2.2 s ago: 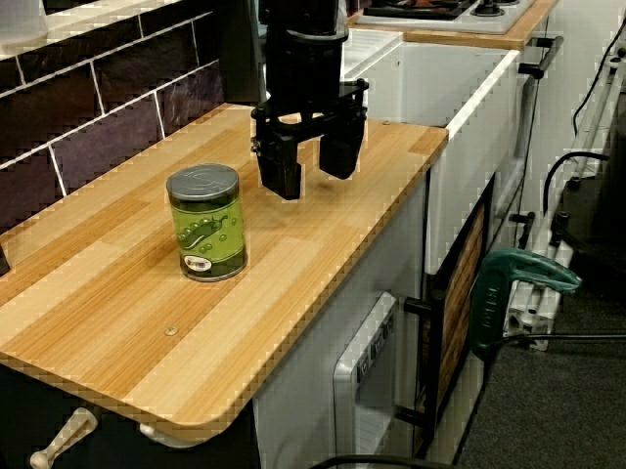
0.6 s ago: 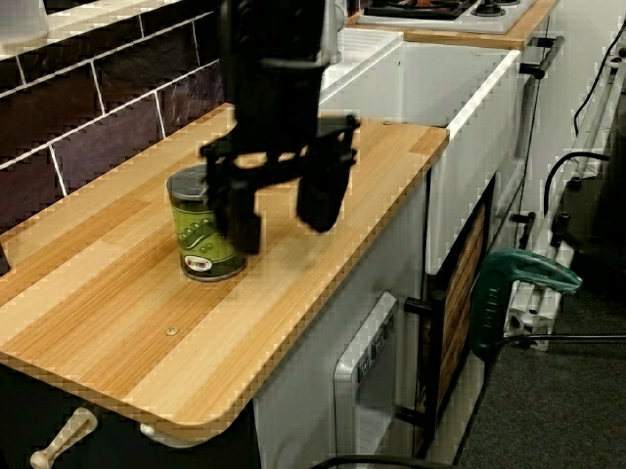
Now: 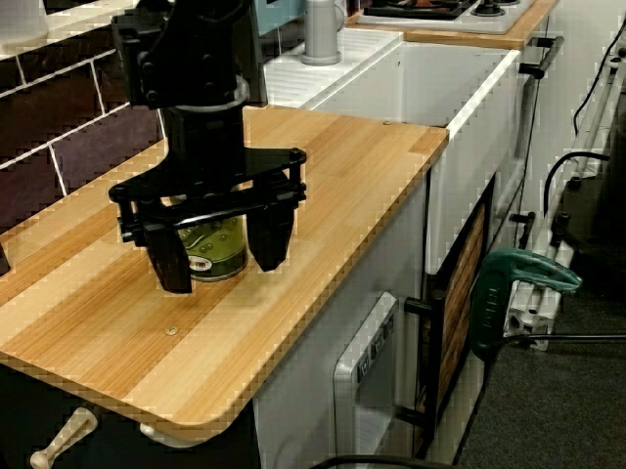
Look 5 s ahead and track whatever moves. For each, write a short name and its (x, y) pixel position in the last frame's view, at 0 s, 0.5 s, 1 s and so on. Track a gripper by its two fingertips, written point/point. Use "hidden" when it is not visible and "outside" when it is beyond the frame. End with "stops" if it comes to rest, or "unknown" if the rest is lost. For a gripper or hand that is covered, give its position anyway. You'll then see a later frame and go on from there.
green tin can of peas: (207, 223) (212, 219) (217, 215) (221, 212) (246, 188) (274, 160) (298, 141) (325, 124) (343, 113) (346, 111) (349, 108)
black robot gripper: (180, 291)/(268, 270) (185, 284)/(270, 261) (190, 278)/(273, 253) (196, 271)/(275, 245) (221, 237)/(295, 214) (251, 200)/(319, 180) (279, 174)/(341, 154) (312, 157)/(370, 139) (334, 147)/(391, 130) (335, 138)/(393, 122) (335, 130)/(394, 113)

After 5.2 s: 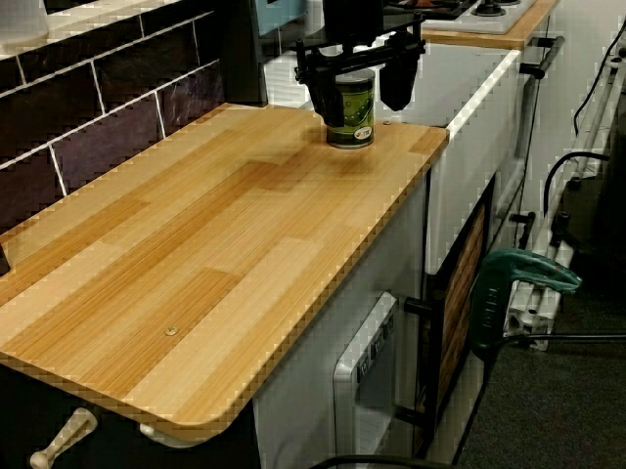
green tin can of peas: (350, 107) (350, 107) (350, 107) (350, 107) (350, 107) (350, 107) (350, 107) (350, 107) (351, 115) (348, 126) (326, 139)
black robot gripper: (335, 126)/(395, 109) (345, 84)/(405, 68) (353, 56)/(413, 41) (361, 50)/(419, 36) (369, 56)/(425, 43) (375, 80)/(429, 69) (372, 97)/(425, 88) (354, 107)/(408, 98) (343, 115)/(400, 107) (332, 122)/(390, 116) (309, 123)/(365, 117)

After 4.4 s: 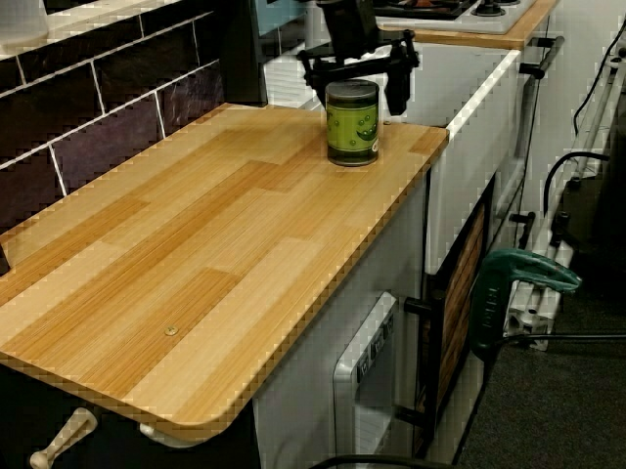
green tin can of peas: (352, 123) (331, 137) (300, 155) (257, 182) (213, 209) (194, 219) (175, 229) (167, 233) stops
black robot gripper: (336, 122)/(395, 115) (313, 123)/(370, 117) (281, 132)/(338, 127) (235, 156)/(297, 151) (190, 179)/(255, 176) (166, 182)/(234, 177) (142, 184)/(214, 178) (122, 194)/(199, 186) (105, 208)/(188, 199) (87, 222)/(177, 212) (94, 254)/(187, 241)

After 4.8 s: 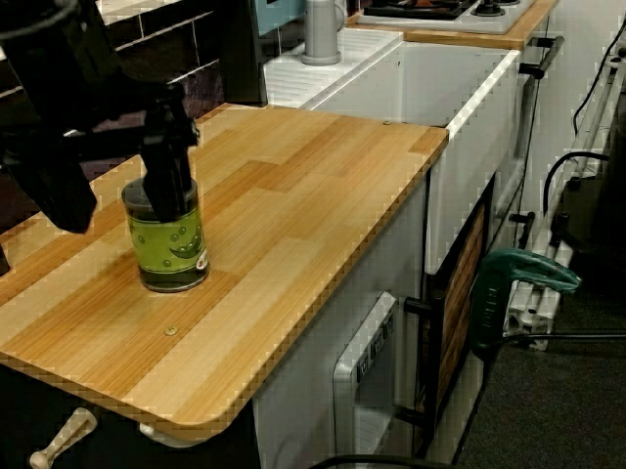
green tin can of peas: (167, 233) (167, 233) (167, 233) (167, 233) (179, 225) (207, 206) (232, 179) (256, 153) (280, 134) (293, 123) (298, 118)
black robot gripper: (76, 231)/(170, 220) (121, 289)/(213, 272) (144, 317)/(235, 297) (136, 299)/(226, 279) (143, 278)/(230, 257) (172, 252)/(253, 231) (201, 220)/(276, 201) (229, 192)/(298, 173) (260, 180)/(323, 159) (279, 169)/(338, 149) (289, 160)/(348, 141)

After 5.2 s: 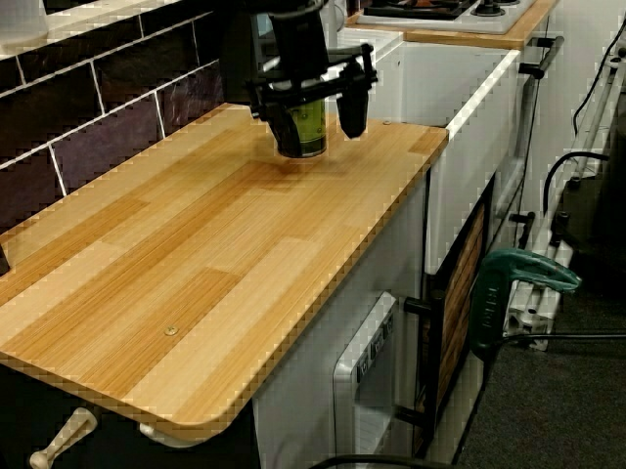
green tin can of peas: (300, 116) (300, 116) (300, 116) (300, 116) (300, 116) (302, 116) (303, 116) (315, 122) (335, 132) (338, 138) (341, 144)
black robot gripper: (292, 156)/(352, 138) (290, 121)/(343, 101) (287, 85)/(334, 64) (272, 74)/(316, 52) (249, 77)/(291, 57) (253, 100)/(293, 78) (256, 122)/(295, 99) (271, 133)/(310, 109) (294, 137)/(332, 111) (298, 134)/(335, 109) (301, 131)/(338, 107)

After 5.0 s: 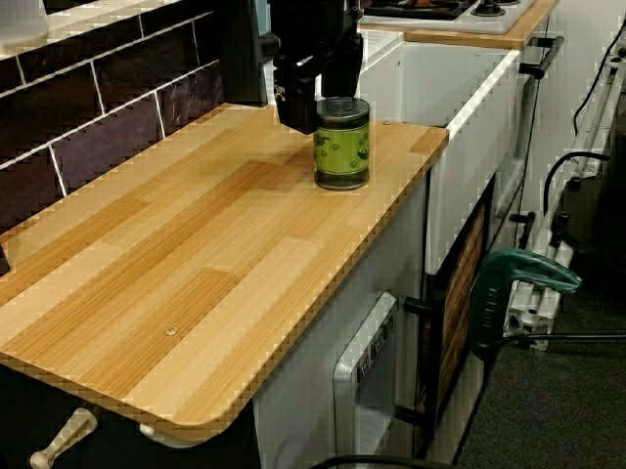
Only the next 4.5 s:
green tin can of peas: (341, 144) (341, 144) (341, 144) (341, 144) (341, 144) (341, 144) (341, 144) (320, 135) (298, 127) (290, 123)
black robot gripper: (301, 131)/(338, 107) (309, 110)/(348, 82) (318, 89)/(358, 58) (340, 97)/(381, 66) (373, 125)/(413, 95) (381, 153)/(420, 123) (373, 179)/(412, 150) (339, 170)/(379, 143) (306, 161)/(346, 135) (298, 162)/(338, 135)

